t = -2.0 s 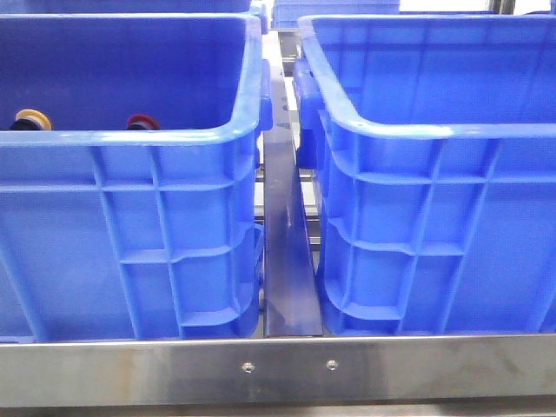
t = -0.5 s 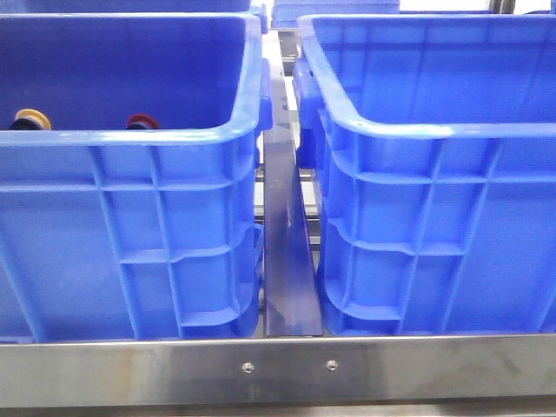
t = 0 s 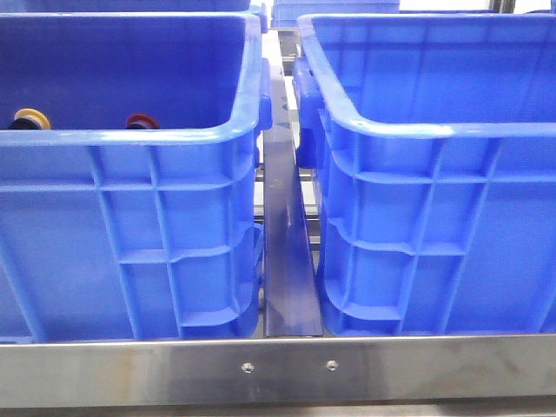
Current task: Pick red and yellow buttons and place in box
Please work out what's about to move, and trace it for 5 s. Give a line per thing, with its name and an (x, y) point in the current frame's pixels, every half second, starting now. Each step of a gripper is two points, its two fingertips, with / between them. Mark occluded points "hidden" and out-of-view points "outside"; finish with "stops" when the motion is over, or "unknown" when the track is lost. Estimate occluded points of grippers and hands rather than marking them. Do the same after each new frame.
yellow push button: (24, 132) (24, 132) hidden hidden hidden (110, 17) (248, 8) (260, 8) stops
left gripper: outside (0, 108)/(39, 103) (0, 158)/(42, 155) (34, 114)/(67, 107) (67, 70)/(91, 59) (113, 29)/(129, 14) (237, 22)/(254, 6) (246, 22)/(262, 5) stops

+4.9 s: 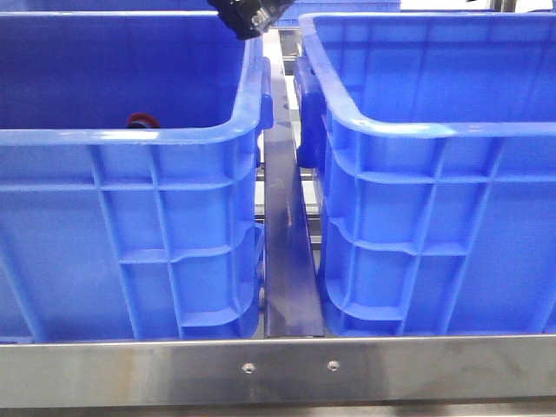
yellow push button: (260, 8) (261, 7) (298, 3) (447, 3) (468, 84) (452, 134) stops
left gripper: (246, 22)/(262, 5) (247, 22)/(264, 5) (253, 23)/(274, 1) (258, 22)/(300, 0) (258, 23)/(300, 0) (258, 23)/(300, 0) (258, 24)/(300, 0) (257, 26)/(298, 0) (157, 33)/(208, 10) (112, 86)/(172, 71) (87, 150)/(155, 144)
right gripper: outside outside outside outside (446, 52)/(486, 50) (428, 105)/(469, 105) (422, 107)/(479, 107) (438, 83)/(491, 86) outside outside outside

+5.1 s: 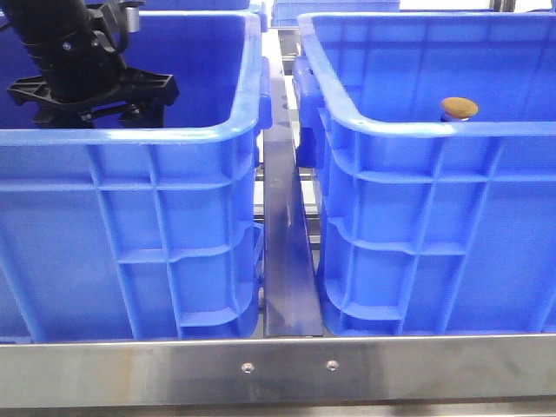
red push button: hidden (136, 135) (147, 85) (195, 14) (276, 6) (324, 2) (324, 2) (324, 2) (391, 0) (495, 67) (536, 102)
left gripper: (83, 163)/(152, 158) (101, 160)/(141, 157) (121, 105)/(157, 99) (180, 25)/(214, 17) (257, 15)/(289, 7) (303, 9)/(334, 0) (303, 9)/(334, 0) (301, 9)/(334, 0) (265, 7)/(349, 10) stops
right gripper: outside outside outside outside outside outside (395, 2)/(404, 0) outside outside (526, 63)/(554, 66) (523, 72)/(554, 76)

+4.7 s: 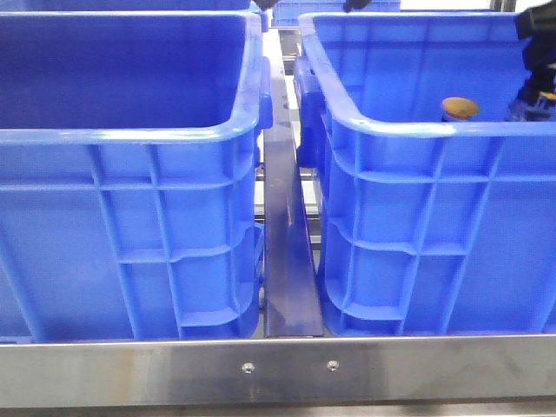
red push button: (537, 94) (536, 107) (534, 121) (533, 131) (530, 132) stops
left gripper: (264, 8)/(348, 10) (264, 8)/(348, 9) (263, 7)/(348, 9) (260, 7)/(342, 8) (245, 8)/(314, 3) (233, 9)/(291, 0) outside outside outside outside outside
right gripper: (526, 63)/(554, 66) (520, 79)/(554, 82) (513, 95)/(554, 98) (508, 109)/(554, 110) outside outside outside outside outside outside outside

